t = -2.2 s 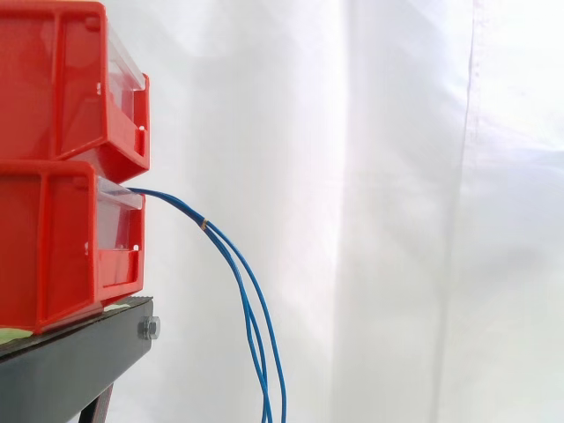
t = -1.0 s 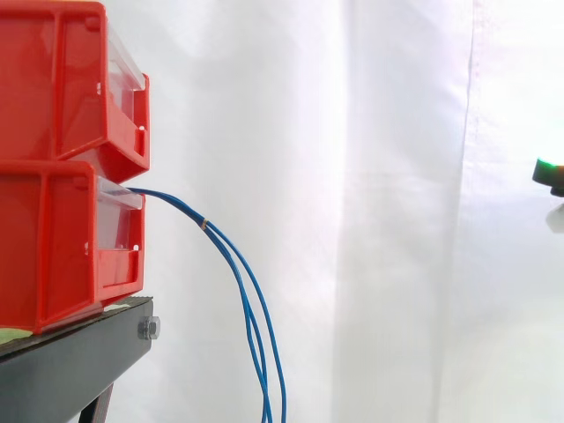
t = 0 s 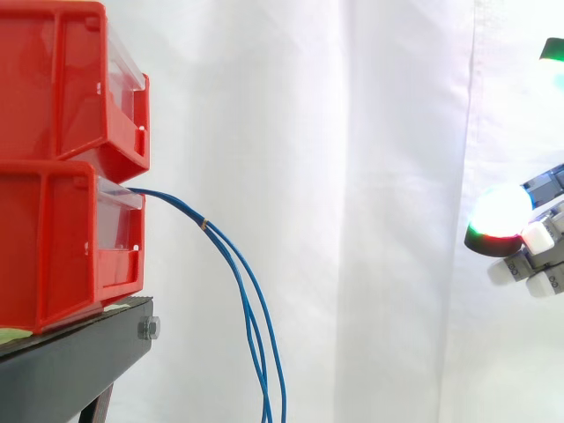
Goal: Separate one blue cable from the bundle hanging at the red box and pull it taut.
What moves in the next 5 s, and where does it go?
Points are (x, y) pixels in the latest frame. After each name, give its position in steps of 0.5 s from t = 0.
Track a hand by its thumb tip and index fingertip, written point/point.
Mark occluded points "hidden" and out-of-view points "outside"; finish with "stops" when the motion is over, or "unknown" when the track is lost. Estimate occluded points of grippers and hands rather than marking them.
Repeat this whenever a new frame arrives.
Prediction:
five-fingered robot hand: (559, 78)/(492, 219) (548, 97)/(479, 236) (537, 117)/(465, 253) (527, 138)/(454, 272) (517, 160)/(447, 294) (477, 172)/(406, 300) (430, 181)/(356, 302) (388, 185)/(305, 301) (365, 166)/(253, 286) (357, 166)/(224, 293) (357, 175)/(217, 305)

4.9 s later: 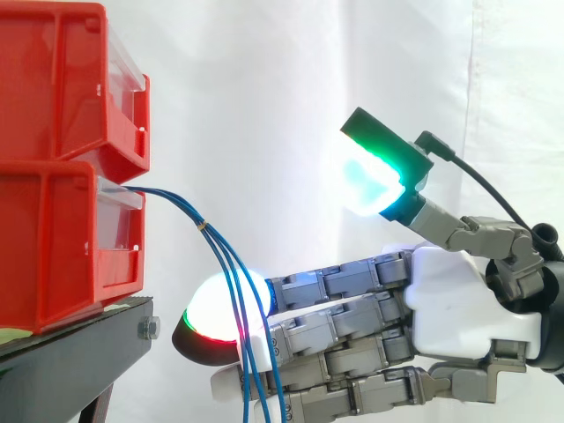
short blue cable: (227, 273) (239, 273) (239, 272) (239, 271) (238, 266) (231, 269) (226, 269) (229, 268) (233, 272) (217, 276) (225, 276)
long blue cable: (242, 265) (245, 265) (245, 264) (246, 264) (247, 258) (239, 263) (236, 264) (238, 263) (238, 267) (225, 272) (231, 271)
long blue cable: (234, 269) (240, 269) (242, 267) (244, 266) (245, 261) (238, 265) (235, 266) (236, 265) (235, 269) (223, 274) (229, 273)
five-fingered robot hand: (358, 176)/(214, 311) (352, 172)/(227, 282) (342, 180)/(224, 280) (333, 188)/(221, 278) (330, 180)/(221, 261) (324, 193)/(215, 274) (314, 190)/(205, 269) (308, 188)/(199, 266) (304, 204)/(195, 281) (296, 202)/(177, 283) (279, 224)/(185, 287)

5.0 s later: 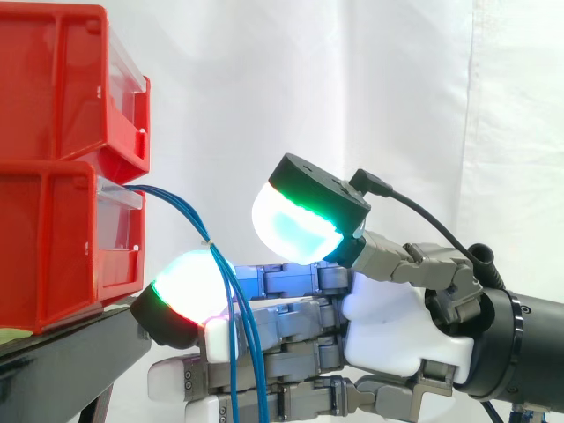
short blue cable: (225, 276) (252, 249) (279, 223) (296, 206) (292, 208) (317, 198) (323, 178) (323, 175) (328, 181) (324, 184) (331, 182)
long blue cable: (231, 271) (253, 244) (275, 216) (288, 198) (285, 200) (308, 191) (311, 172) (317, 172) (321, 175) stops
long blue cable: (229, 273) (251, 244) (273, 216) (286, 198) (283, 201) (306, 191) (310, 174) (310, 170) (313, 174) (311, 178) (317, 177)
five-fingered robot hand: (279, 224)/(185, 287) (290, 208)/(211, 259) (301, 191)/(238, 230) (311, 185)/(258, 215) (318, 200)/(267, 227) (343, 181)/(294, 217) (352, 166)/(308, 203) (370, 189)/(312, 201) (348, 152)/(314, 203) (347, 169)/(316, 208) (355, 165)/(325, 207)

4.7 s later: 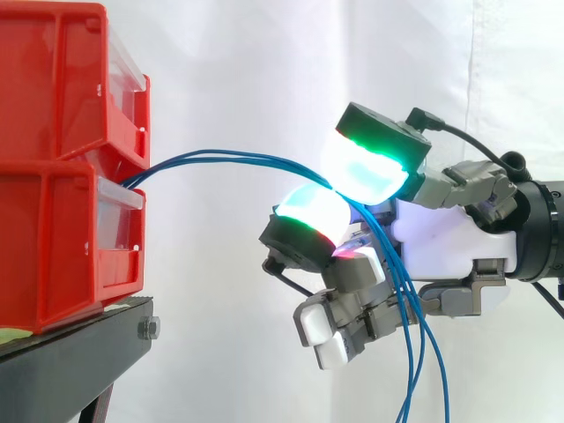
short blue cable: (324, 183) (335, 181) (345, 180) (352, 180) (359, 161) (356, 166) (354, 165) (358, 161) (356, 161) stops
long blue cable: (318, 179) (324, 176) (329, 174) (330, 173) (340, 156) (336, 162) (337, 164) (342, 158) (337, 156) (339, 162) (339, 162)
long blue cable: (311, 178) (320, 177) (328, 176) (329, 174) (337, 157) (334, 163) (337, 170) (342, 182) stops
five-fingered robot hand: (352, 171)/(317, 208) (357, 162)/(331, 207) (362, 156)/(342, 206) (371, 165)/(347, 202) (397, 163)/(362, 185) (386, 146)/(363, 191) (390, 162)/(363, 191) (411, 190)/(361, 188) (382, 143)/(362, 188) (382, 148)/(364, 191) (386, 151)/(366, 189)

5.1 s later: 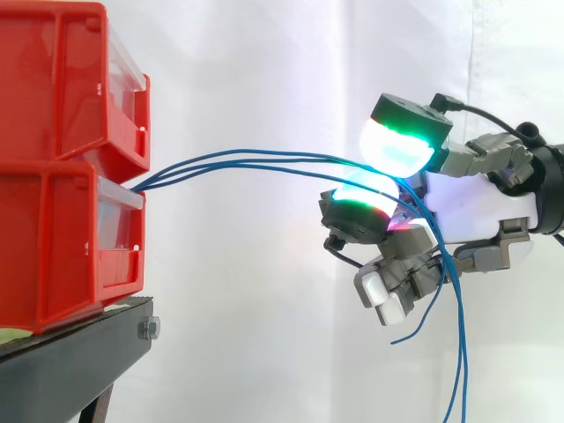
short blue cable: (352, 163) (362, 169) (363, 173) stops
long blue cable: (338, 162) (349, 178) (353, 182) (357, 183) (328, 190) (275, 216) (253, 229) stops
long blue cable: (340, 181) (342, 186) (342, 186) (342, 184) (315, 195) (268, 227) (248, 240) stops
five-fingered robot hand: (387, 151)/(367, 189) (416, 182)/(370, 197) (406, 176)/(371, 201) (388, 161)/(371, 203) (386, 157)/(369, 197) (382, 154)/(366, 194) stops

